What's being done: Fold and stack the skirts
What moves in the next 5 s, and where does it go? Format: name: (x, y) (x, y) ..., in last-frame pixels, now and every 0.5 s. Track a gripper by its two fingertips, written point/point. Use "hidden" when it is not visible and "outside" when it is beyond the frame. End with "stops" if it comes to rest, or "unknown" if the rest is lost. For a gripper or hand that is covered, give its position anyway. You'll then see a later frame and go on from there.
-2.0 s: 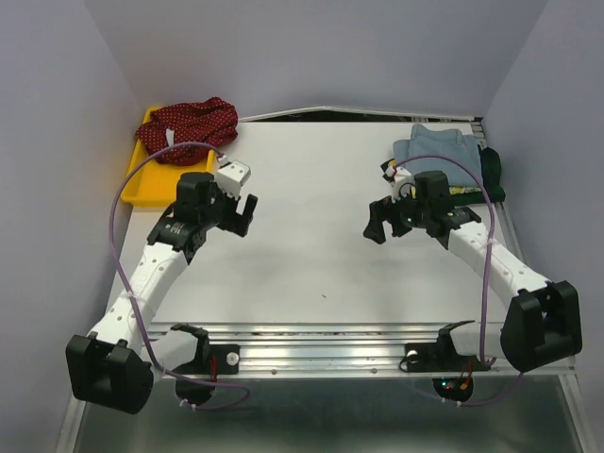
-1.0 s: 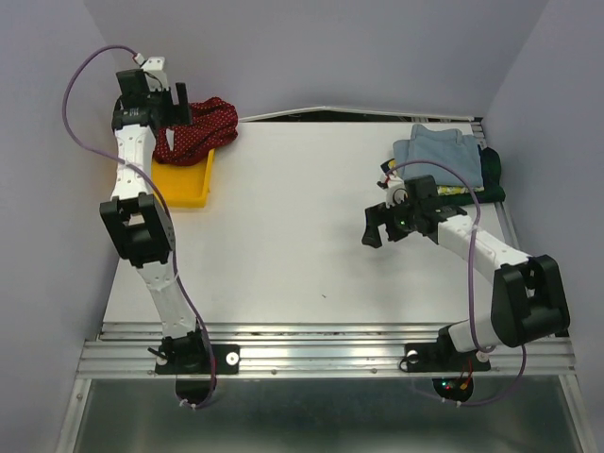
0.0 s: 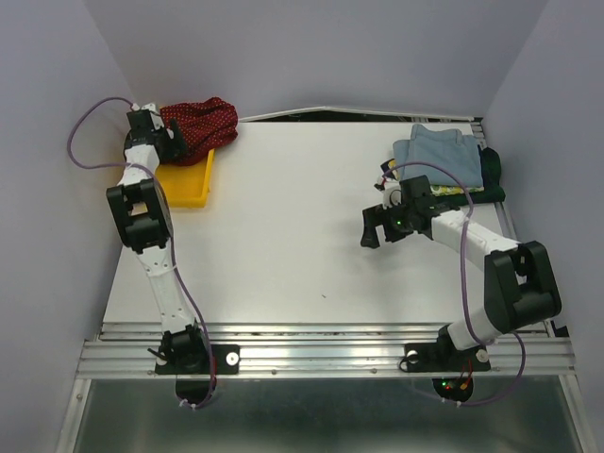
red polka-dot skirt: (189, 129) (192, 129) (194, 117) (198, 102) (246, 166) (283, 217) (292, 232) (287, 236) stops
robot's left gripper: (162, 158)/(185, 149) (180, 140)/(184, 139) (183, 109)/(183, 109) (178, 38)/(178, 38) (246, 127)/(246, 127) (289, 168)/(289, 168) (296, 255)/(296, 255) (273, 223)/(283, 251) (221, 212)/(241, 217) (224, 218)/(243, 219) (234, 230)/(243, 229)
robot's right gripper: (361, 243)/(383, 234) (361, 239)/(384, 231) (362, 237)/(385, 229) (361, 207)/(385, 197) (355, 202)/(373, 187) (341, 234)/(357, 220) (360, 213)/(376, 204) (335, 230)/(345, 221) (290, 205)/(299, 198) (264, 206)/(276, 196) (283, 203)/(284, 201)

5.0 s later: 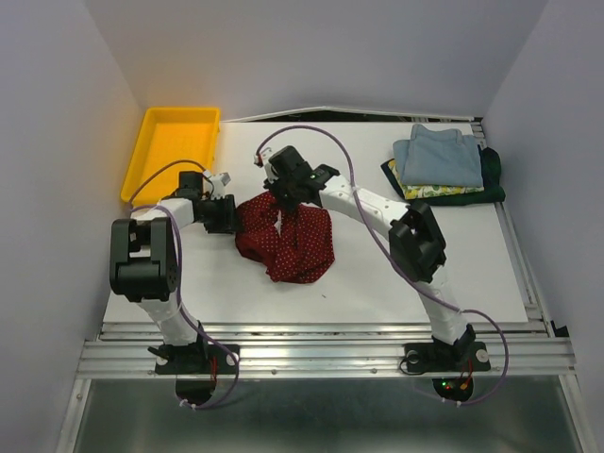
red polka-dot skirt: (287, 236) (297, 207) (310, 183) (297, 196) (297, 208) (304, 210) (304, 210) (306, 213) (298, 229) stops
robot's left gripper: (234, 230)/(243, 229) (228, 174)/(228, 174) (221, 171)/(221, 171) (220, 133)/(220, 133) (235, 160)/(251, 170) (291, 226)/(303, 242) (304, 228)/(311, 233) (273, 192)/(273, 192) (279, 210)/(279, 210) (266, 192)/(275, 207) (276, 207)/(290, 224)
robot's right gripper: (283, 203)/(285, 202) (339, 153)/(339, 153) (394, 159)/(394, 159) (351, 154)/(351, 154) (354, 198)/(354, 198) (369, 199)/(369, 199) (366, 198)/(366, 198) (368, 189)/(368, 189) (366, 208)/(366, 208) (363, 214)/(363, 214) (361, 216)/(361, 216)

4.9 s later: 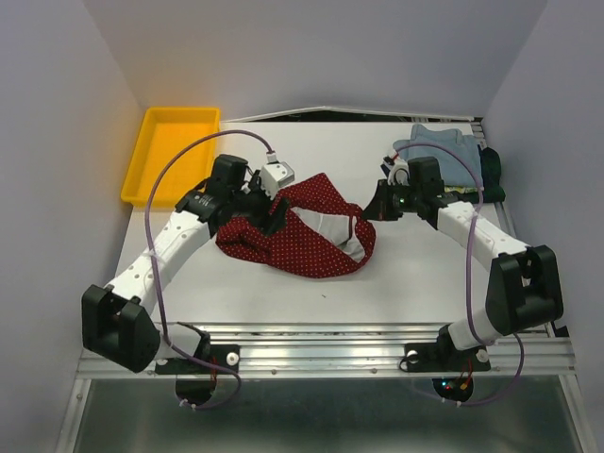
red polka-dot skirt: (298, 230) (298, 230) (298, 230) (305, 219) (319, 200) (324, 212) (332, 243) (328, 243) stops
robot's left gripper: (272, 207)/(286, 224) (292, 187)/(299, 209) (298, 213)/(295, 231) (282, 211)/(282, 211) (260, 167)/(260, 167) (267, 199)/(267, 199) (293, 264)/(293, 264) (295, 252)/(299, 264) (308, 242)/(313, 254) (310, 248)/(316, 261) (312, 247)/(317, 261)
robot's right gripper: (361, 215)/(361, 215) (362, 216)/(362, 216) (364, 215)/(364, 215) (380, 200)/(380, 200) (404, 128)/(404, 128) (386, 150)/(386, 150) (341, 211)/(341, 211) (351, 211)/(363, 204) (366, 265)/(373, 263) (360, 260)/(368, 259) (363, 262)/(366, 262)

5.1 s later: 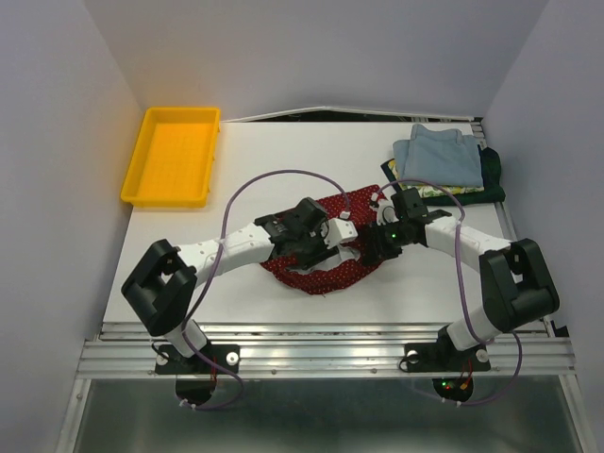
red polka-dot skirt: (327, 242) (327, 242) (326, 241) (324, 236) (324, 234) (312, 219) (307, 192) (307, 144) (309, 91) (303, 152) (304, 191)
robot's left gripper: (312, 248)/(318, 262) (314, 246)/(320, 263) (294, 225)/(294, 225) (291, 216)/(291, 216) (286, 231)/(291, 239) (259, 187)/(259, 187) (236, 142)/(236, 142) (242, 113)/(242, 113) (229, 51)/(229, 51) (246, 191)/(246, 191) (243, 229)/(252, 245)
robot's right gripper: (363, 262)/(366, 262) (364, 261)/(365, 261) (371, 255)/(371, 255) (372, 238)/(372, 238) (372, 243)/(372, 243) (392, 198)/(392, 198) (399, 145)/(399, 145) (386, 105)/(386, 105) (384, 49)/(384, 49) (372, 178)/(372, 178) (372, 234)/(385, 229)

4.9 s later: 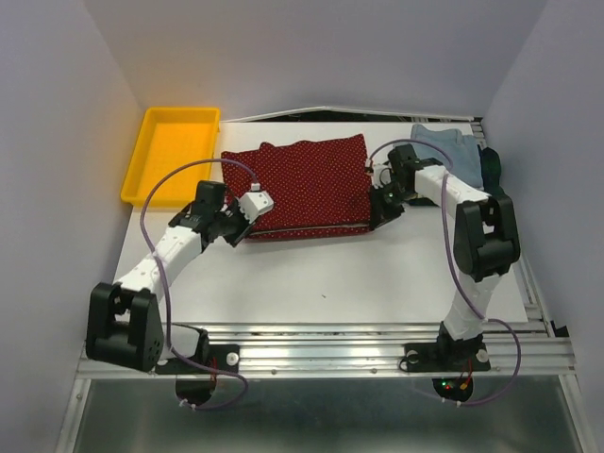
red polka-dot skirt: (303, 189) (308, 201) (309, 202) (304, 205) (302, 206) (304, 203) (303, 202) (301, 209) (295, 228) (290, 246) (298, 258)
robot's left gripper: (246, 229)/(249, 234) (248, 242)/(254, 257) (253, 207)/(259, 211) (243, 157)/(250, 160) (243, 169)/(249, 172) (238, 170)/(243, 172) (225, 171)/(229, 173) (241, 164)/(246, 166) (233, 198)/(239, 201) (249, 205)/(254, 208) (292, 185)/(296, 189)
robot's right gripper: (374, 228)/(378, 227) (373, 220)/(383, 214) (365, 213)/(371, 210) (364, 232)/(368, 228) (345, 180)/(349, 178) (355, 166)/(357, 165) (358, 166)/(359, 165) (359, 169)/(360, 169) (363, 215)/(363, 215) (341, 277)/(341, 277) (336, 288)/(337, 286)

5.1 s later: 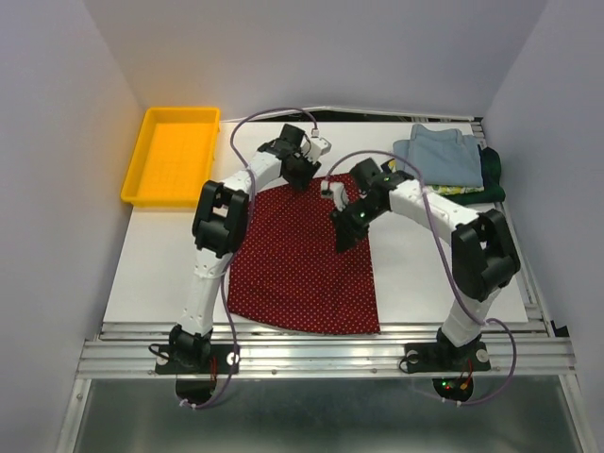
red polka-dot skirt: (302, 260) (302, 259) (302, 259) (302, 257) (305, 251) (311, 231) (307, 218) (309, 242) stops
robot's left gripper: (300, 182)/(307, 188) (253, 147)/(266, 159) (248, 186)/(260, 196) (234, 185)/(245, 195) (238, 198)/(239, 199) (239, 186)/(239, 186) (230, 178)/(230, 178) (234, 243)/(234, 243) (239, 242)/(239, 242) (243, 247)/(244, 249) (243, 243)/(243, 243)
robot's right gripper: (337, 250)/(338, 248) (341, 170)/(345, 164) (344, 179)/(349, 170) (346, 176)/(347, 173) (347, 172)/(347, 172) (349, 147)/(349, 147) (364, 138)/(364, 138) (365, 222)/(365, 222) (365, 225)/(365, 225) (365, 226)/(365, 226) (365, 219)/(365, 218)

